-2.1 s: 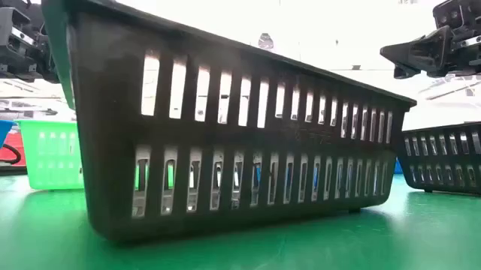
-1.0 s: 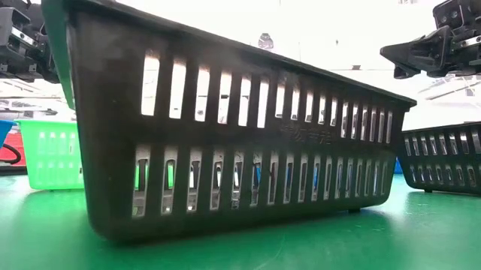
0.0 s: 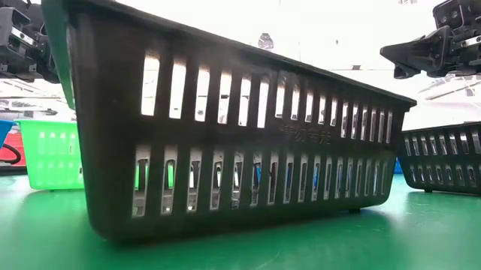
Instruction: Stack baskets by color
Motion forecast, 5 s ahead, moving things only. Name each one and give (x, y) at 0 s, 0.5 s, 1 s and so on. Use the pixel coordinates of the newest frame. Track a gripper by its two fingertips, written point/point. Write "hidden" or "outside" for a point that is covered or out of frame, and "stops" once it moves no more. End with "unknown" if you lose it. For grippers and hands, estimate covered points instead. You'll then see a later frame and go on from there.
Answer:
robot's left gripper: (111, 63)/(108, 60) (111, 63)/(108, 61) (112, 56)/(109, 53) outside outside outside outside outside outside outside outside
robot's right gripper: (383, 52)/(383, 52) (383, 52)/(383, 52) (383, 52)/(383, 52) (383, 52)/(383, 52) (383, 52)/(383, 52) (383, 52)/(383, 52) (383, 51)/(383, 51) (385, 10)/(385, 10) outside outside outside

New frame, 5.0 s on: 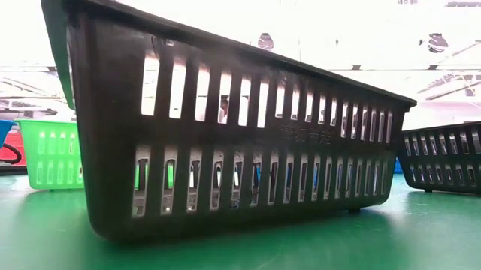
robot's left gripper: outside outside outside (95, 10)/(96, 5) (99, 57)/(106, 52) (110, 118)/(124, 115) (107, 148)/(122, 147) (128, 155)/(130, 154) (184, 95)/(185, 95) (216, 41)/(216, 40) (223, 38)/(224, 38)
robot's right gripper: outside outside outside outside outside outside outside outside outside (261, 6)/(271, 17) (257, 20)/(267, 28)

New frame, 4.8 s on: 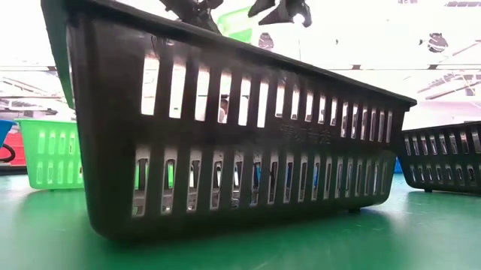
green plastic basket: (238, 33) (242, 31) (247, 29) (251, 27) (270, 38) (290, 67) (300, 84) (309, 96) (315, 103) (318, 107) (320, 121)
robot's left gripper: (222, 37)/(222, 37) (224, 35)/(225, 34) (232, 24)/(234, 22) (235, 15)/outside (195, 7)/outside (182, 25)/(191, 16) (193, 39)/(202, 31) stops
robot's right gripper: (252, 13)/(261, 22) (259, 25)/(268, 31) (264, 29)/(266, 30) (267, 33)/(267, 34) (284, 39)/(284, 39) (311, 69)/(311, 69) (319, 86)/(319, 86) (328, 99)/(328, 99) (327, 117)/(328, 117) (332, 121)/(332, 121) (333, 123)/(333, 124)

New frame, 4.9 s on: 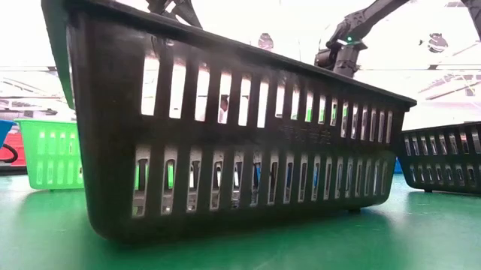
green plastic basket: (320, 117) (320, 138) hidden hidden hidden hidden hidden hidden hidden hidden hidden
robot's left gripper: (194, 39)/(203, 31) (194, 39)/(203, 32) (194, 39)/(203, 32) (194, 39)/(203, 32) (194, 39)/(203, 32) (194, 39)/(203, 32) (194, 39)/(203, 32) (194, 39)/(203, 32) (190, 45)/(200, 35) (195, 49)/(199, 36) (244, 70)/(251, 55)
robot's right gripper: (333, 123)/(333, 123) (332, 131)/(333, 131) (332, 134)/(332, 134) (333, 138)/(334, 138) (335, 140)/(335, 140) (335, 140)/(336, 140) (335, 140)/(337, 140) (332, 134)/(341, 136) (324, 97)/(331, 100) (314, 36)/(319, 44) (315, 26)/(318, 34)

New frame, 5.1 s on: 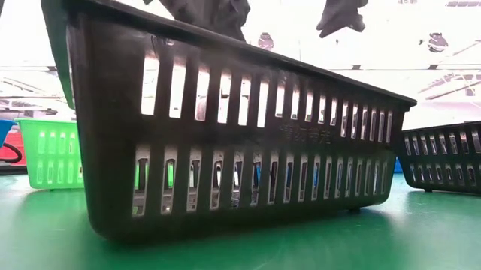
blue plastic basket: (286, 162) (286, 162) (281, 148) (270, 113) (259, 78) (256, 71) (259, 72) (260, 71) (263, 70) (298, 63) (327, 63)
robot's left gripper: (248, 86)/(256, 70) (250, 154)/(265, 146) (261, 152)/(261, 152) (253, 85)/(253, 85) (239, 68)/(239, 67) (239, 68)/(238, 68) (242, 66)/(241, 66) (244, 64)/(244, 64) (225, 51)/(229, 46) (197, 58)/(204, 53) (197, 58)/(203, 53)
robot's right gripper: (318, 28)/(320, 35) (320, 32)/(322, 37) (320, 32)/(322, 37) (301, 16)/(302, 23) (266, 20)/(268, 28) (259, 45)/(261, 52) (263, 52)/(263, 54) (264, 55)/(264, 56) (272, 65)/(272, 65) (307, 64)/(307, 64) (343, 65)/(344, 66)

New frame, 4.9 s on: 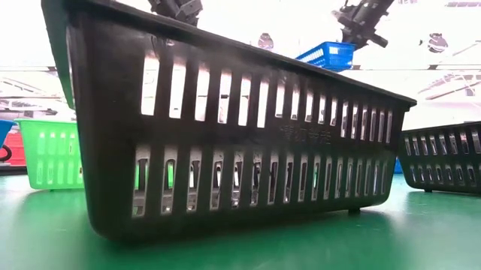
blue plastic basket: (325, 61) (338, 71) (350, 82) (361, 97) (369, 111) (371, 124) (373, 137) (375, 147) stops
robot's right gripper: (338, 64)/(338, 64) (357, 80)/(357, 80) (363, 78)/(363, 78) (387, 89)/(387, 89) (393, 104)/(393, 104) (395, 124)/(396, 124) (395, 134)/(395, 134) (393, 139)/(402, 138) (378, 118)/(391, 120) (403, 144)/(404, 144) (401, 159)/(401, 159)

